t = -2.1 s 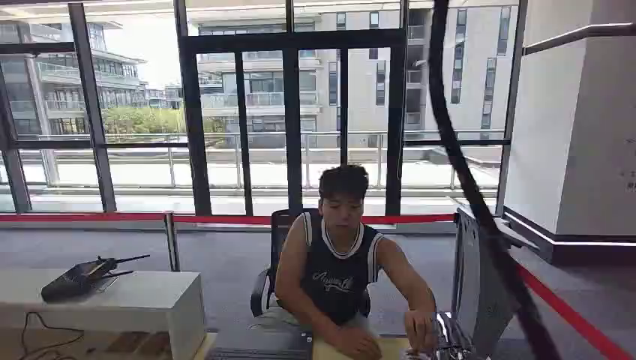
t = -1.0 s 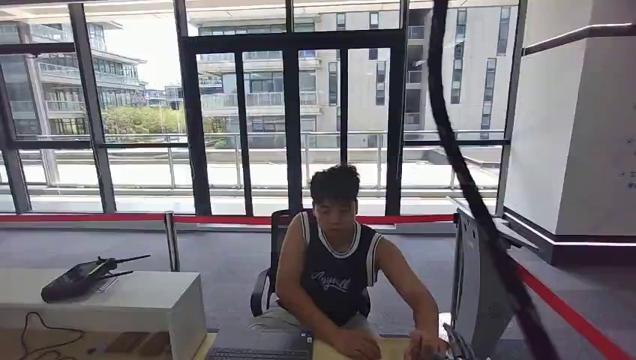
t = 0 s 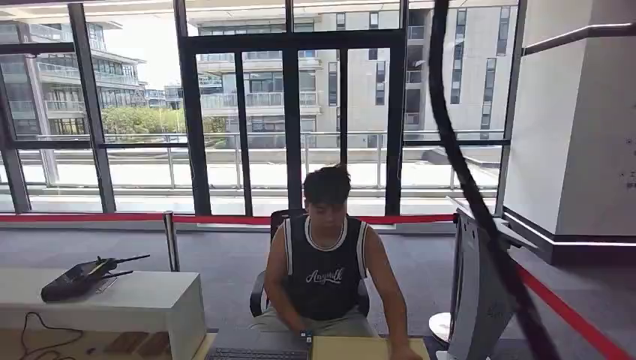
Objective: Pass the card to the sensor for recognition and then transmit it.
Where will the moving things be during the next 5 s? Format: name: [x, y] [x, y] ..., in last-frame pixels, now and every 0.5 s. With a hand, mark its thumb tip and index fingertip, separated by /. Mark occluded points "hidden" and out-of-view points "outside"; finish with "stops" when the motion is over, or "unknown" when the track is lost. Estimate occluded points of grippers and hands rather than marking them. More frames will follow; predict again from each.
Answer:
small card: hidden hidden hidden hidden [428, 344] [384, 332] [372, 336] hidden hidden hidden hidden
human hand on the right: [394, 358]/[409, 358] [394, 358]/[411, 358] [394, 356]/[411, 356] [393, 338]/[407, 344] [391, 321]/[404, 331] [377, 331]/[386, 332] [366, 330]/[376, 332] [393, 332]/[401, 338] [407, 353]/[422, 358] [402, 355]/[422, 358] [400, 356]/[420, 358]
five-fingered robot hand: outside outside outside outside [427, 343]/[434, 307] [384, 331]/[388, 293] [374, 339]/[378, 300] [380, 346]/[371, 316] [383, 358]/[373, 337] outside outside

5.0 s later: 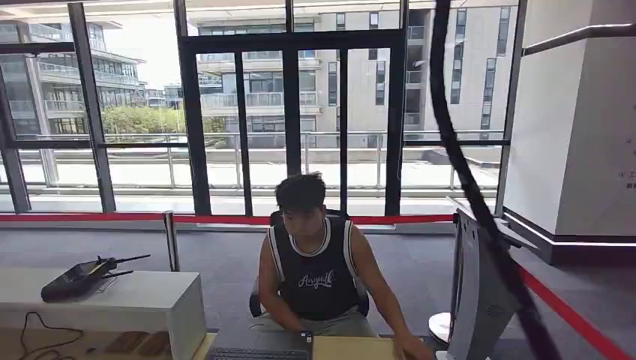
small card: hidden hidden hidden hidden hidden hidden hidden hidden [402, 356] [395, 338] [388, 320]
human hand on the right: [400, 356]/[420, 358] [400, 356]/[419, 358] [400, 356]/[419, 358] [400, 356]/[419, 358] [400, 356]/[419, 358] [400, 356]/[419, 358] [401, 356]/[419, 358] [388, 333]/[411, 342] [374, 324]/[400, 337] [375, 331]/[393, 334] [380, 333]/[389, 328]
five-fingered robot hand: outside outside outside outside outside outside outside outside [400, 355]/[405, 321] [376, 353]/[398, 302] [368, 351]/[402, 289]

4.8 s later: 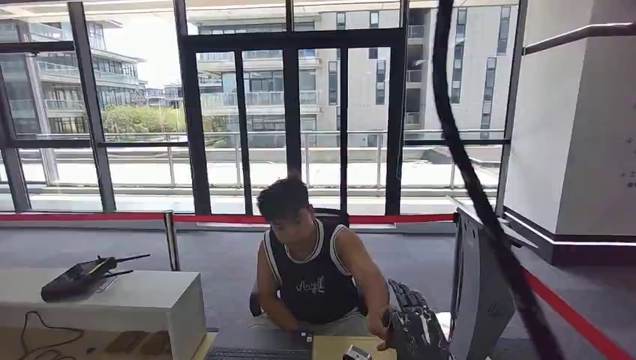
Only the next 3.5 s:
small card: [388, 320] hidden hidden hidden hidden [353, 345] hidden hidden
human hand on the left: [306, 333]/[309, 342] [305, 333]/[309, 342] [305, 333]/[308, 342] [311, 335]/[316, 342] [329, 341]/[337, 343] [344, 345]/[353, 344] outside outside
human hand on the right: [380, 333]/[389, 328] outside outside outside outside [392, 358]/[400, 358] outside outside
five-fingered robot hand: [352, 350]/[391, 282] [392, 353]/[418, 298] [431, 357]/[446, 313] [455, 358]/[463, 322] outside outside outside outside

